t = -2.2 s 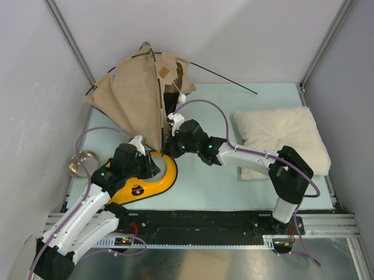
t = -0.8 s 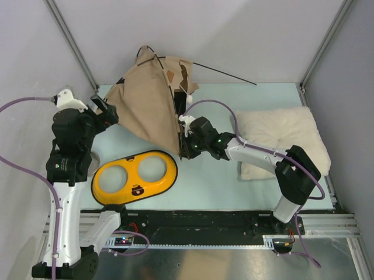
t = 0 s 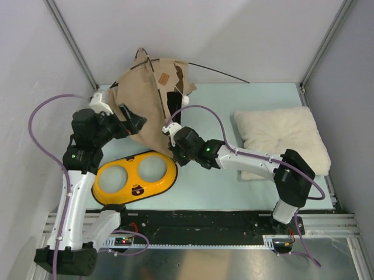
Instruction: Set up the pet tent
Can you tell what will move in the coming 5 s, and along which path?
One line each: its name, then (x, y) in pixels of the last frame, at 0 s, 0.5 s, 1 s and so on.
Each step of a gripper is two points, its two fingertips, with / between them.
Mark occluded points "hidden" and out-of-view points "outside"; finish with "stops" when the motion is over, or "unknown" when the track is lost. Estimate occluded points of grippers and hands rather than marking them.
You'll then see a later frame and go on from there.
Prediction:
tan fabric pet tent with black poles: (151, 100) (146, 105) (143, 106) (141, 108) (144, 101) (148, 92) (152, 96) (155, 97) (151, 98) (146, 99) (144, 101)
robot's left gripper: (128, 123)/(145, 118) (141, 112)/(157, 109) (143, 107)/(143, 107) (143, 104)/(143, 104) (141, 97)/(141, 97) (139, 96)/(139, 96) (137, 98)/(137, 98) (135, 98)/(135, 98) (129, 95)/(129, 95) (121, 95)/(121, 95) (120, 96)/(120, 96)
robot's right gripper: (175, 158)/(175, 158) (173, 163)/(173, 163) (172, 162)/(172, 162) (166, 158)/(179, 145) (199, 114)/(217, 103) (225, 108)/(246, 98) (236, 128)/(256, 123) (246, 137)/(266, 133) (249, 155)/(260, 152) (246, 163)/(255, 159) (244, 155)/(256, 150)

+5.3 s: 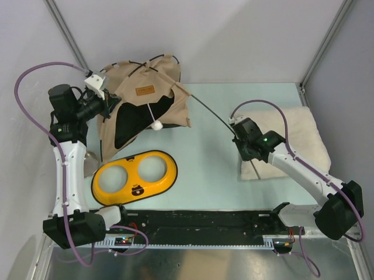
tan fabric pet tent with black poles: (143, 103) (145, 106) (148, 108) (155, 105) (164, 103) (165, 99) (157, 100) (159, 100) (166, 98) stops
robot's left gripper: (120, 97)/(120, 97) (112, 92)/(123, 98) (105, 95)/(122, 95) (109, 106)/(125, 104) (122, 98)/(126, 98) (142, 102)/(156, 103) (170, 133)/(182, 133) (174, 134)/(174, 134) (174, 131)/(174, 131) stops
robot's right gripper: (246, 155)/(248, 154) (240, 156)/(240, 156) (237, 161)/(237, 161) (237, 169)/(237, 169) (230, 175)/(230, 175) (208, 177)/(208, 177) (186, 188)/(186, 188) (173, 200)/(182, 192) (171, 212)/(182, 199) (170, 209)/(176, 203) (175, 206)/(175, 206)

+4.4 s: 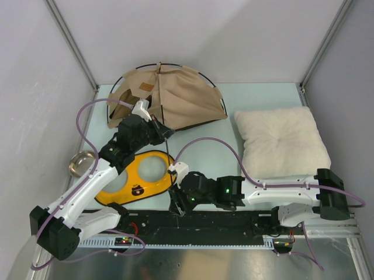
robot's left gripper: (173, 130)/(173, 130) (173, 130)/(173, 130) (165, 126)/(176, 123) (143, 122)/(156, 120) (156, 134)/(164, 133) (154, 127)/(162, 127) (158, 125)/(162, 125) (160, 125)/(160, 125) (161, 134)/(161, 134) (160, 147)/(160, 147) (166, 151)/(166, 151)
robot's right gripper: (170, 209)/(176, 203) (174, 206)/(175, 206) (177, 203)/(177, 203) (180, 195)/(180, 195) (180, 195)/(180, 195) (180, 195)/(180, 195) (180, 195)/(181, 195) (180, 194)/(181, 194) (167, 191)/(167, 191) (162, 179)/(162, 179) (161, 158)/(161, 158)

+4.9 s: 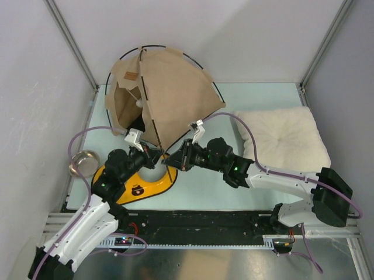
tan fabric pet tent with black poles: (162, 96) (164, 95) (165, 96) (169, 98) (169, 101) (169, 103) (169, 103) (169, 102) (169, 104) stops
robot's left gripper: (164, 150)/(164, 150) (169, 155)/(169, 155) (170, 159)/(170, 159) (170, 163)/(170, 163) (169, 169)/(169, 169) (168, 169)/(168, 169) (167, 169)/(167, 169) (167, 169)/(167, 169) (167, 172)/(167, 172) stops
robot's right gripper: (163, 160)/(163, 160) (156, 150)/(156, 150) (154, 149)/(154, 149) (152, 148)/(153, 148) (153, 153)/(153, 153) (162, 154)/(162, 154) (162, 154)/(162, 154) (160, 153)/(160, 153) (157, 158)/(158, 158) (156, 161)/(161, 159) (156, 174)/(159, 173)

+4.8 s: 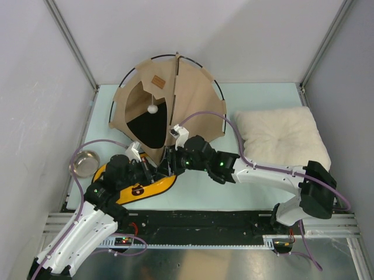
tan fabric pet tent with black poles: (168, 106) (168, 106) (168, 106) (169, 105) (169, 103) (169, 100) (169, 98) (168, 96) stops
robot's left gripper: (166, 175)/(166, 175) (166, 175)/(166, 175) (166, 175)/(166, 175) (166, 175)/(166, 175) (166, 171)/(166, 171) (166, 167)/(166, 167) (164, 163)/(164, 163) (160, 159)/(160, 159) (159, 158)/(159, 158) (159, 157)/(159, 157) (162, 156)/(162, 156)
robot's right gripper: (156, 170)/(160, 168) (155, 173)/(157, 171) (154, 170)/(157, 168) (154, 173)/(154, 173) (162, 165)/(162, 165) (166, 158)/(166, 158) (164, 154)/(164, 154) (163, 152)/(163, 152) (163, 152)/(163, 152) (159, 155)/(159, 155) (156, 145)/(156, 145)

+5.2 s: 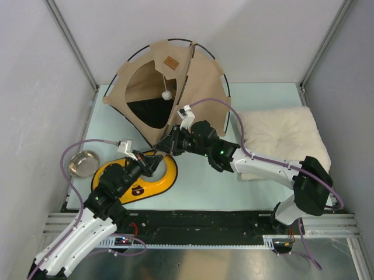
robot's right gripper: (155, 145)/(155, 145) (157, 143)/(157, 143) (156, 142)/(156, 142) (157, 141)/(157, 141) (157, 141)/(157, 141) (158, 140)/(158, 140) (158, 140)/(158, 140) (159, 141)/(159, 141) (161, 142)/(161, 142) (164, 144)/(164, 144) (165, 147)/(165, 147)

